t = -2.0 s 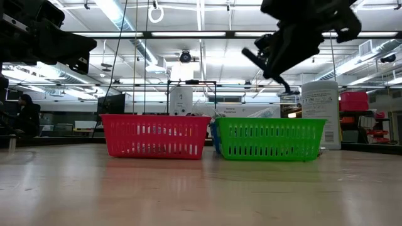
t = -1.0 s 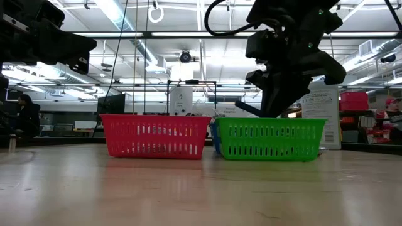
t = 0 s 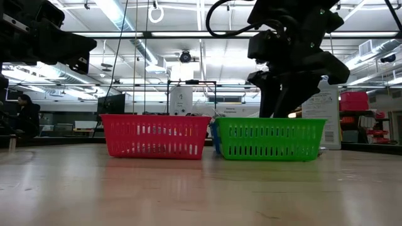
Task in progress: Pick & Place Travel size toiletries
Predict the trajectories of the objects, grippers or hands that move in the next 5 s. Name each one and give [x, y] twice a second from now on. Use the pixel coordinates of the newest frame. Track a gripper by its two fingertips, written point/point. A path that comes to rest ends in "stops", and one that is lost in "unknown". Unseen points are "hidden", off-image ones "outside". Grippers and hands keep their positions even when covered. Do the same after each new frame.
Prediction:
robot's right gripper: [275, 123]/[262, 121] [285, 82]/[271, 84] [297, 54]/[285, 57] [325, 83]/[312, 84] [342, 99]/[320, 93] [348, 118]/[322, 111] [347, 136]/[326, 132] [340, 148]/[318, 144] [335, 152]/[309, 147] [329, 156]/[309, 152] [325, 155]/[315, 153]

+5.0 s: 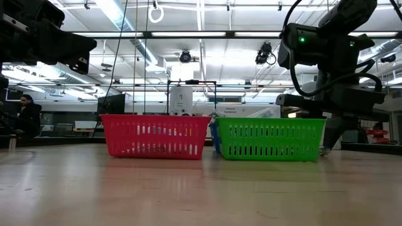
slim plastic-wrapped toiletry: [313, 151] [315, 151] [319, 146] [322, 141] [318, 124] [313, 109] [310, 102] [309, 93] [309, 82] [310, 72] [301, 62]
robot's right gripper: [325, 155]/[315, 153] [326, 155]/[318, 154] [331, 148]/[323, 147] [334, 142]/[326, 141] [328, 126]/[320, 124] [323, 109]/[316, 106] [320, 102]/[312, 98] [316, 92]/[309, 88] [309, 65]/[302, 63] [309, 58]/[304, 58] [305, 57]/[301, 58]

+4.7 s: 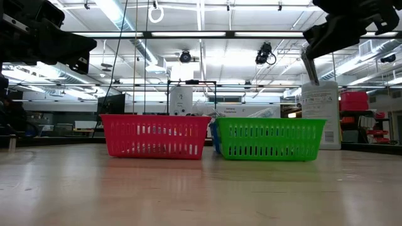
slim plastic-wrapped toiletry: [310, 67] [294, 58] [265, 45] [241, 52] [221, 64] [203, 72] [192, 87] [188, 106] [187, 117] hidden hidden
robot's right gripper: [309, 58]/[304, 58] [295, 49]/[291, 51] [264, 32]/[262, 34] [232, 37]/[231, 39] [215, 58]/[215, 59] [197, 59]/[198, 61] [189, 74]/[190, 75] [183, 99]/[184, 100] [182, 104]/[183, 105] [183, 106]/[186, 108] [192, 81]/[193, 84]

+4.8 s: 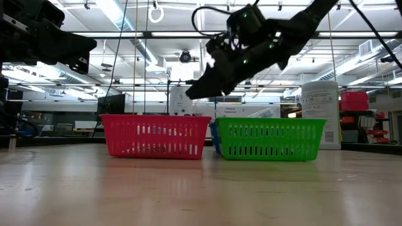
robot's right gripper: [185, 95]/[188, 98] [211, 48]/[211, 50] [256, 48]/[256, 49] [291, 72]/[289, 73] [302, 76]/[300, 77] [309, 80]/[307, 81] [316, 71]/[314, 72] [318, 55]/[317, 56] stops

